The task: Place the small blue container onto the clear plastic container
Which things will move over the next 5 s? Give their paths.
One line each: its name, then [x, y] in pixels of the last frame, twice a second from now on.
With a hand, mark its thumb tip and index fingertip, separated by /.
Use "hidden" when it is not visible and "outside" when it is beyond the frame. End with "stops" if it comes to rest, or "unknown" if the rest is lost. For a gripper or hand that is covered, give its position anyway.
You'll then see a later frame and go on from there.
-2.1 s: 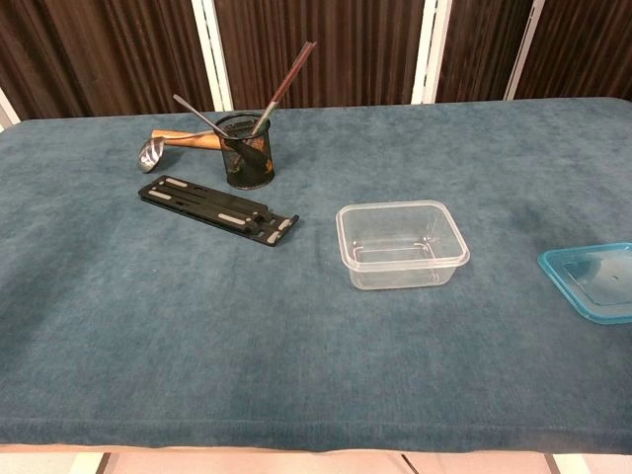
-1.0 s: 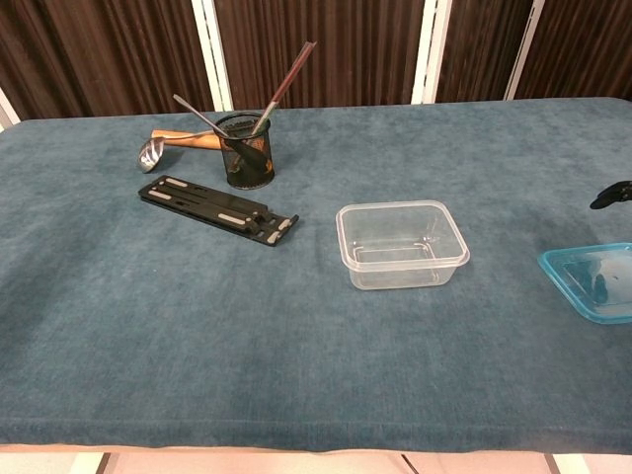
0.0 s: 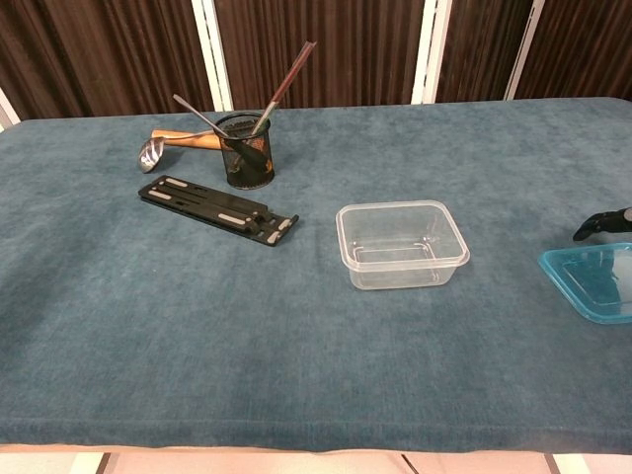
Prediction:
translucent blue plastic lid: [619, 281] [619, 281] [619, 281] [619, 280] [618, 279] [618, 278] [614, 273] [605, 246] [558, 203] [472, 189] [426, 199]
five-fingered robot hand: [630, 322]/[575, 239] [630, 324]/[568, 242] [630, 323]/[565, 243] [630, 322]/[564, 243] [630, 320]/[566, 244] [630, 319]/[567, 245] [630, 314]/[564, 239] [630, 287]/[560, 210] [588, 245]/[521, 163] [499, 227]/[441, 151] [449, 234]/[398, 164]

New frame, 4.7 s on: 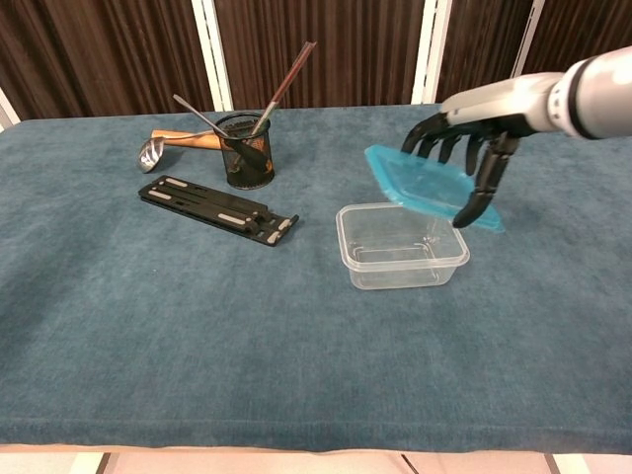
translucent blue plastic lid: [433, 189] [422, 206] [411, 220] [403, 224] [395, 228] [389, 234] stops
clear plastic container: [401, 246] [401, 246] [401, 246] [398, 247] [392, 248] [387, 250] stops
five-fingered robot hand: [456, 224]/[404, 153] [444, 241]/[393, 171] [432, 256]/[384, 185] [422, 260]/[376, 189] [414, 264]/[369, 193] [409, 269]/[363, 199] [408, 275]/[360, 204] [409, 278]/[358, 206] [409, 278]/[359, 206] [413, 277]/[359, 205] [418, 270]/[359, 191]

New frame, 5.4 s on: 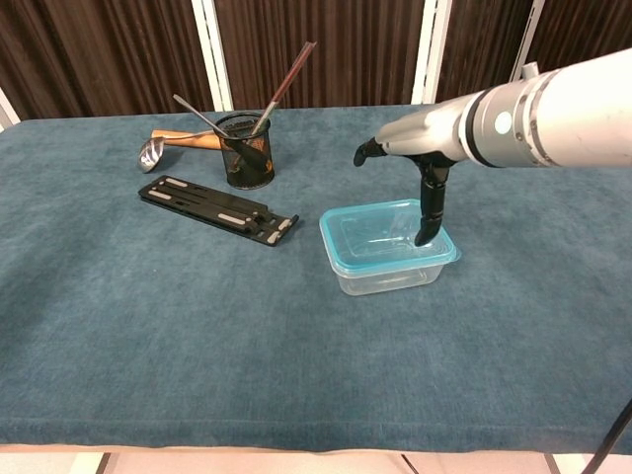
five-fingered robot hand: [419, 244]/[357, 164] [379, 258]/[338, 201] [374, 261]/[336, 210] [372, 258]/[337, 213] [371, 257]/[340, 215] [371, 257]/[342, 216] [371, 258]/[343, 217] [371, 259]/[344, 218] [371, 260]/[344, 218] [372, 262]/[345, 219] [382, 240]/[351, 196]

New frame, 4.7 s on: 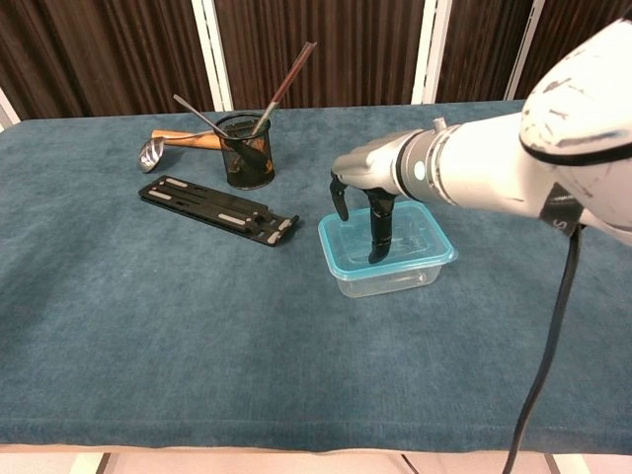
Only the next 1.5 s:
five-fingered robot hand: [372, 262]/[345, 219] [391, 220]/[357, 175] [483, 172]/[409, 67] outside

